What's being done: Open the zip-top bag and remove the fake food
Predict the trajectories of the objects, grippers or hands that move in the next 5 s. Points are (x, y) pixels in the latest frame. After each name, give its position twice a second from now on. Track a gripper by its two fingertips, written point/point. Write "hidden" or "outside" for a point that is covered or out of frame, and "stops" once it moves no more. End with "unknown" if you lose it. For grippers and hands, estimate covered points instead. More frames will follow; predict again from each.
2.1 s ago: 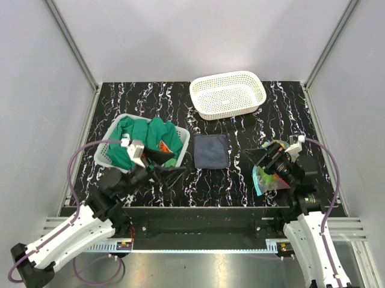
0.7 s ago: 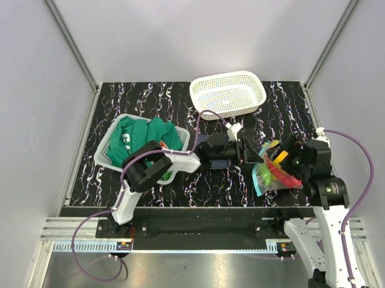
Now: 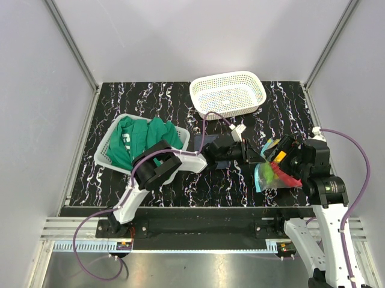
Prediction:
clear zip-top bag with blue zipper: (275, 167) (274, 165) (263, 156) (253, 153) (254, 154) (255, 154) (257, 155) (259, 155) (250, 154) (247, 155) (240, 154)
red chili pepper: (280, 172) (276, 169) (266, 159) (260, 157) (261, 157) (263, 158) (263, 160) (262, 161) (250, 161) (243, 163) (239, 164)
green toy gourd: (267, 171) (264, 167) (257, 158) (253, 154) (254, 156) (256, 157) (255, 159) (255, 160) (243, 156) (236, 155) (232, 157)
yellow banana bunch: (281, 161) (279, 160) (268, 155) (245, 151) (246, 152) (247, 153) (249, 154) (251, 154) (256, 153) (255, 155) (248, 154)
orange lumpy toy food piece: (278, 148) (278, 149) (269, 147) (261, 145) (262, 146) (263, 145) (264, 143) (266, 142) (263, 141) (263, 145) (255, 142)
round yellow citrus fruit: (285, 164) (283, 165) (272, 160) (261, 152) (262, 152) (263, 152) (266, 152) (268, 152) (262, 153) (259, 158) (252, 156)
round red toy fruit: (292, 179) (292, 177) (271, 174) (249, 170) (250, 170) (250, 171) (252, 171) (254, 172) (246, 171) (240, 172) (233, 172)
robot's left gripper: (263, 161)/(265, 160) (259, 154)/(259, 154) (258, 143)/(258, 143) (261, 139)/(261, 139) (264, 143)/(264, 143) (258, 140)/(266, 147) (258, 133)/(272, 142) (263, 136)/(263, 136) (254, 135)/(254, 135) (250, 139)/(250, 139) (249, 139)/(249, 139)
robot's right gripper: (266, 152)/(283, 163) (267, 144)/(285, 156) (267, 119)/(285, 131) (262, 119)/(279, 129) (263, 124)/(271, 128) (266, 124)/(266, 124) (269, 125)/(269, 125) (267, 121)/(276, 128) (264, 115)/(281, 117) (263, 127)/(274, 119) (259, 131)/(267, 121)

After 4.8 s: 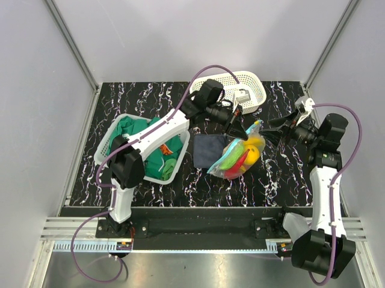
clear zip-top bag with blue zipper: (239, 154) (241, 155) (241, 158) (240, 158) (240, 158) (239, 157) (239, 157) (240, 168) (242, 180) (255, 176) (250, 168)
red chili pepper: (238, 163) (240, 164) (241, 167) (241, 167) (239, 166) (236, 164) (235, 163) (235, 178) (234, 175) (243, 171) (247, 171)
green toy gourd: (232, 157) (233, 158) (235, 161) (233, 162) (232, 159) (231, 156) (230, 155) (230, 171) (237, 171) (248, 163) (244, 162)
yellow banana bunch: (247, 153) (250, 155) (251, 157) (250, 157) (249, 158) (248, 158) (248, 158) (246, 166) (244, 186) (256, 183) (258, 170)
orange lumpy toy food piece: (254, 142) (257, 145) (258, 147) (257, 147) (258, 148) (259, 149) (259, 149) (262, 159) (253, 193) (268, 184) (268, 167)
round yellow citrus fruit: (251, 155) (253, 158) (254, 160) (253, 160) (253, 160) (252, 161) (252, 161) (252, 171) (243, 185) (254, 183) (261, 172)
round red toy fruit: (232, 171) (234, 173) (235, 176) (234, 176) (233, 175) (231, 173) (230, 173) (229, 179) (231, 179) (233, 173) (237, 179)
robot's left gripper: (248, 138)/(248, 138) (250, 141)/(250, 141) (252, 143)/(252, 143) (251, 136)/(254, 144) (257, 126)/(259, 131) (258, 128)/(258, 128) (243, 139)/(243, 139) (221, 174)/(221, 174) (231, 163)/(231, 163) (246, 153)/(246, 153) (245, 153)/(245, 153)
robot's right gripper: (260, 131)/(268, 122) (258, 131)/(265, 122) (257, 130)/(258, 127) (258, 129)/(258, 129) (258, 131)/(258, 131) (259, 130)/(259, 130) (262, 127)/(262, 127) (268, 126)/(268, 126) (266, 123)/(272, 123) (248, 148)/(253, 147) (252, 153)/(263, 155)

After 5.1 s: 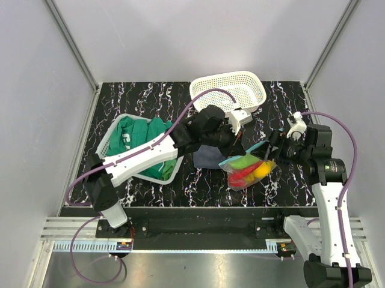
clear zip-top bag with blue zipper: (249, 167) (253, 166) (256, 166) (254, 164) (254, 162) (250, 159) (249, 157) (250, 157) (251, 153) stops
red chili pepper: (247, 171) (252, 171) (257, 171) (257, 167) (256, 166) (257, 167) (255, 168) (255, 167) (254, 159) (251, 159) (249, 160)
green toy gourd: (244, 162) (249, 163) (254, 162) (254, 159) (252, 157) (251, 151) (250, 152) (251, 152) (254, 143) (254, 139) (253, 139)
yellow banana bunch: (258, 169) (260, 168) (262, 167) (259, 165) (254, 164) (245, 161) (244, 162) (244, 161) (247, 157) (247, 154) (246, 154)
orange lumpy toy food piece: (268, 165) (270, 160) (271, 158) (270, 155) (267, 153) (257, 151) (257, 151) (257, 151) (261, 149) stops
round yellow citrus fruit: (261, 170) (263, 170) (266, 169) (264, 166) (264, 164) (257, 162) (257, 161) (257, 161) (259, 158) stops
round red toy fruit: (237, 180) (239, 181) (241, 181) (242, 180) (242, 179) (244, 181) (245, 178) (245, 177) (245, 173) (245, 170) (245, 169)
robot's left gripper: (245, 153)/(245, 153) (251, 155)/(251, 155) (256, 156)/(256, 156) (248, 159)/(248, 159) (238, 171)/(238, 171) (229, 157)/(241, 169) (245, 145)/(256, 152) (250, 146)/(259, 151) (253, 150)/(253, 150) stops
robot's right gripper: (252, 152)/(264, 155) (257, 140)/(270, 156) (264, 143)/(270, 150) (264, 143)/(264, 143) (264, 141)/(264, 141) (261, 137)/(261, 137) (258, 138)/(258, 138) (258, 138)/(258, 138) (259, 137)/(259, 137) (261, 133)/(268, 138) (257, 131)/(263, 136)

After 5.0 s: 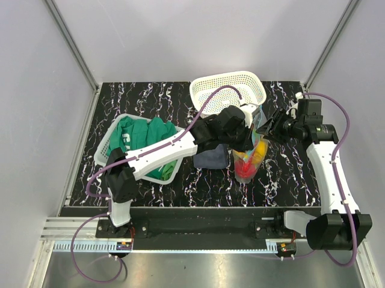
clear zip-top bag with blue zipper: (250, 150) (251, 152) (252, 151) (249, 152) (244, 155) (242, 153) (242, 153) (242, 154) stops
red chili pepper: (249, 160) (250, 157) (247, 156) (242, 159) (239, 162) (238, 157) (235, 160) (234, 162) (237, 160) (244, 146) (245, 122)
green toy gourd: (253, 139) (253, 141) (252, 139) (245, 138) (238, 141) (235, 137) (233, 138) (232, 140) (232, 141) (231, 143) (229, 147)
yellow banana bunch: (246, 154) (246, 153) (247, 153) (245, 153) (238, 153) (237, 154) (238, 154) (238, 154) (237, 156) (236, 160) (235, 164)
orange lumpy toy food piece: (260, 147) (263, 149) (264, 150) (260, 146) (255, 145) (251, 142) (250, 141) (251, 142) (251, 144) (250, 149) (251, 156)
round yellow citrus fruit: (257, 155) (259, 157) (261, 155) (258, 153) (253, 151) (251, 149) (251, 150) (251, 151) (251, 151) (247, 150) (245, 150)
round red toy fruit: (245, 169) (245, 171) (243, 170) (243, 170) (242, 170) (242, 171) (242, 171) (242, 171) (243, 173) (245, 177) (246, 178)
robot's left gripper: (253, 147)/(253, 147) (260, 141)/(262, 142) (264, 134)/(265, 134) (255, 138)/(258, 139) (244, 136)/(251, 141) (249, 121)/(254, 123) (236, 135)/(243, 139) (233, 138)/(239, 142) (239, 143)/(240, 143) (253, 128)/(253, 129) (253, 100)/(254, 101)
robot's right gripper: (257, 131)/(264, 136) (260, 137)/(260, 137) (265, 141)/(265, 141) (265, 139)/(265, 139) (262, 141)/(262, 141) (259, 139)/(259, 139) (259, 137)/(259, 137) (259, 137)/(259, 137) (258, 140)/(258, 140) (262, 141)/(262, 141) (266, 144)/(266, 144)

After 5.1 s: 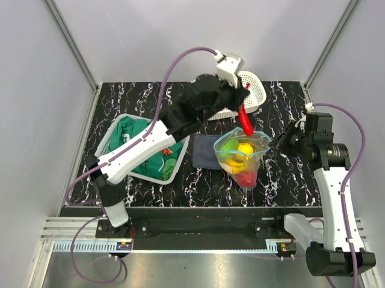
clear zip-top bag with blue zipper: (242, 157) (262, 148) (270, 150) (269, 151) (256, 155) (255, 155) (256, 157) (257, 159) (256, 159) (255, 156) (254, 155)
red chili pepper: (244, 116) (228, 89) (216, 104) (222, 102) stops
green toy gourd: (229, 148) (254, 138) (267, 139) (268, 140) (248, 147) (247, 146) (246, 147) (246, 148) (246, 147) (244, 139) (228, 119)
yellow banana bunch: (235, 164) (254, 156) (265, 158) (265, 158) (256, 160) (256, 160) (254, 160) (253, 161) (251, 160) (253, 158) (254, 155)
orange lumpy toy food piece: (251, 158) (268, 155) (279, 154) (280, 154) (266, 154) (265, 154) (264, 151) (262, 148) (260, 147) (261, 152) (261, 157)
round yellow citrus fruit: (244, 151) (268, 151) (278, 153) (280, 154) (264, 150) stops
round red toy fruit: (246, 178) (256, 173) (267, 175) (270, 175) (271, 175) (271, 175) (269, 174) (267, 172) (267, 171) (268, 173) (269, 174)
robot's left gripper: (247, 90)/(248, 91) (218, 67)/(219, 67) (203, 80)/(208, 79) (211, 90)/(223, 89) (257, 117)/(259, 118) (248, 143)/(249, 143) (240, 142)/(250, 149) (236, 146)/(248, 152) (238, 149)/(246, 154) (240, 145)/(247, 150) (224, 122)/(231, 125)
robot's right gripper: (270, 145)/(270, 145) (291, 139)/(291, 139) (292, 137)/(292, 137) (282, 137)/(282, 137) (272, 136)/(272, 136) (268, 139)/(268, 139) (266, 142)/(266, 142) (265, 143)/(265, 143) (264, 146)/(264, 146) (267, 144)/(267, 144) (269, 144)/(269, 144)

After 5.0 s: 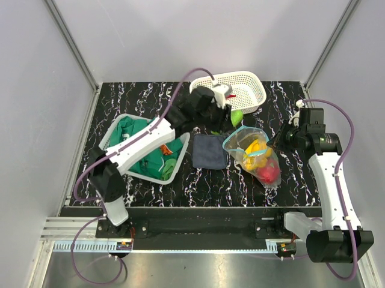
clear zip-top bag with blue zipper: (254, 155) (257, 154) (256, 155) (256, 155) (257, 156) (258, 157) (259, 158) (257, 158) (259, 155) (261, 153) (260, 151)
red chili pepper: (223, 101) (223, 101) (229, 98) stops
green toy gourd: (229, 122) (215, 96) (211, 102) (208, 101) stops
yellow banana bunch: (253, 155) (256, 154) (254, 154) (254, 154) (255, 154) (256, 158) (255, 161) (251, 164) (253, 157) (261, 140) (268, 115)
orange lumpy toy food piece: (261, 157) (265, 157) (264, 157) (264, 157) (264, 157) (264, 156) (265, 155) (263, 152) (265, 150) (274, 129) (270, 95)
robot's left gripper: (225, 125)/(233, 128) (212, 99)/(219, 99) (207, 93)/(218, 93) (235, 125)/(238, 126) (249, 151)/(251, 152) (257, 158)/(259, 161) (260, 158)/(265, 163) (265, 161)/(265, 161) (263, 151)/(263, 152) (266, 131)/(267, 131) (261, 90)/(260, 90)
robot's right gripper: (269, 144)/(269, 144) (272, 141)/(272, 141) (272, 142)/(272, 142) (270, 142)/(270, 142) (269, 142)/(269, 142) (268, 142)/(268, 142) (268, 142)/(268, 142) (269, 142)/(269, 142) (276, 144)/(276, 144) stops

